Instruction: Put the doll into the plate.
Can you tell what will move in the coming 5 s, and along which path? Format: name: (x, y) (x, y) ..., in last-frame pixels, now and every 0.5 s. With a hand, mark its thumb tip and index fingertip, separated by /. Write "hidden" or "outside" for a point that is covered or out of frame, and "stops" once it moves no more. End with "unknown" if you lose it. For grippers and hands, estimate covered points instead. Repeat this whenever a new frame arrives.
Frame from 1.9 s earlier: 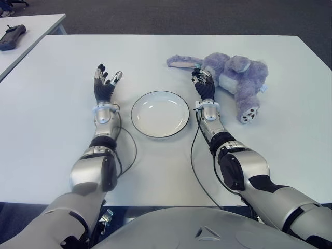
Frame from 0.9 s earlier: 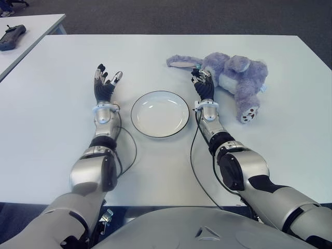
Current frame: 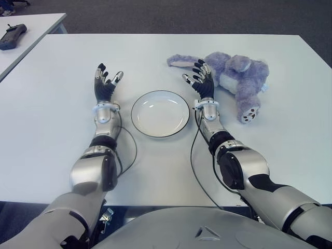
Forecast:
right robot hand: (183, 75)/(200, 61) (181, 72)/(200, 53) (192, 52)/(209, 35) (201, 37)/(216, 17) (199, 31)/(218, 8) (197, 26)/(221, 0) (202, 33)/(224, 0) (211, 35)/(231, 0) (222, 36)/(237, 0) (231, 39)/(242, 3) (238, 44)/(246, 11)

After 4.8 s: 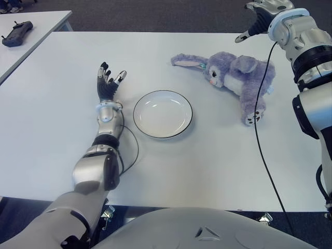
right robot hand: (236, 41)/(245, 6) (242, 46)/(249, 15) (248, 49)/(252, 19) (240, 44)/(244, 11) (228, 46)/(227, 6) (227, 49)/(225, 10) (228, 60)/(224, 24) (227, 75)/(222, 44) (226, 90)/(220, 62) (224, 90)/(220, 63) (219, 89)/(218, 62)

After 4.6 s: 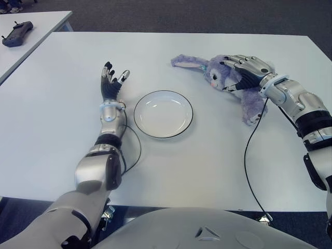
purple plush rabbit: (238, 81) (236, 80) (234, 79) (232, 78) (231, 78) (230, 78) (229, 78) (228, 78) (228, 84) (229, 89) (229, 91)
right robot hand: (223, 90)/(219, 63) (218, 89)/(217, 62) (215, 87)/(215, 61) (213, 81)/(215, 62) (214, 73)/(216, 66) (214, 72)/(216, 68) (213, 73)/(214, 69) (211, 74)/(213, 69) (213, 83)/(214, 78) (215, 91)/(215, 84) (218, 90)/(218, 83)

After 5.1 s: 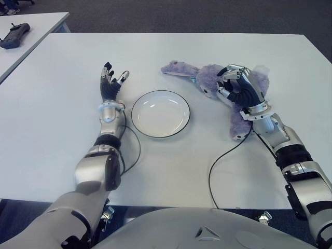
purple plush rabbit: (229, 91) (229, 91) (229, 91) (229, 91) (229, 91) (229, 91) (230, 88) (231, 83) (232, 81) (233, 80) (234, 79)
right robot hand: (219, 89)/(218, 82) (218, 88)/(218, 81) (217, 87)/(217, 80) (215, 87)/(215, 79) (212, 88)/(212, 79) (205, 90)/(208, 66) (205, 82)/(211, 50) (208, 76)/(215, 45) (211, 76)/(218, 48) (214, 77)/(221, 51) (216, 77)/(223, 53)

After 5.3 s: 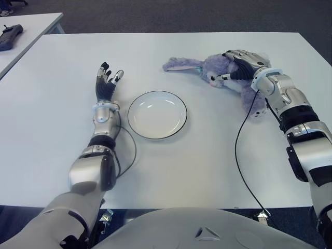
purple plush rabbit: (234, 78) (234, 78) (237, 79) (235, 82) (229, 87) (221, 89) (215, 84) (214, 75) (216, 66) (217, 57) (209, 50)
white plate with dark rim: (157, 115) (155, 116) (157, 117) (156, 117) (152, 117) (153, 117) (158, 116) (164, 115) (167, 115) stops
left robot hand: (122, 71)/(103, 65) (111, 73)/(88, 67) (101, 73)/(76, 67) (95, 71)/(68, 64) (88, 72)/(58, 64) (88, 72)/(59, 64) (92, 70)/(66, 63) (99, 68)/(75, 63) (105, 67)/(82, 63) (108, 67)/(85, 62) (111, 67)/(89, 63)
right robot hand: (217, 77)/(223, 54) (220, 82)/(223, 59) (221, 81)/(223, 60) (219, 83)/(218, 64) (214, 87)/(215, 69) (209, 89)/(211, 68) (209, 86)/(213, 62) (212, 78)/(219, 53) (216, 70)/(225, 44) (219, 62)/(229, 35) (212, 55)/(222, 24)

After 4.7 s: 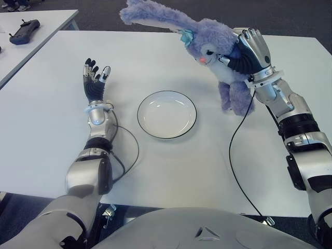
purple plush rabbit: (217, 53) (203, 46) (191, 50) (179, 57) (174, 64) (174, 74) (175, 85) (177, 98) (177, 105) (176, 109) (175, 109)
white plate with dark rim: (167, 115) (167, 115) (167, 115) (167, 115) (169, 114) (169, 114) (169, 114) (169, 113) (172, 109) stops
left robot hand: (109, 67)/(87, 62) (112, 67)/(91, 63) (113, 67)/(91, 63) (113, 67)/(92, 63) (116, 66)/(96, 62) (119, 66)/(99, 62) (120, 66)/(100, 62) (121, 65)/(101, 62) (122, 66)/(102, 62) (124, 66)/(102, 62) (127, 68)/(105, 63)
right robot hand: (219, 59)/(230, 31) (205, 51)/(215, 19) (195, 56)/(201, 20) (183, 63)/(186, 27) (176, 67)/(177, 33) (175, 75)/(174, 43) (175, 82)/(173, 53) (174, 94)/(169, 67) (173, 101)/(165, 78) (171, 105)/(161, 84) (169, 106)/(158, 85)

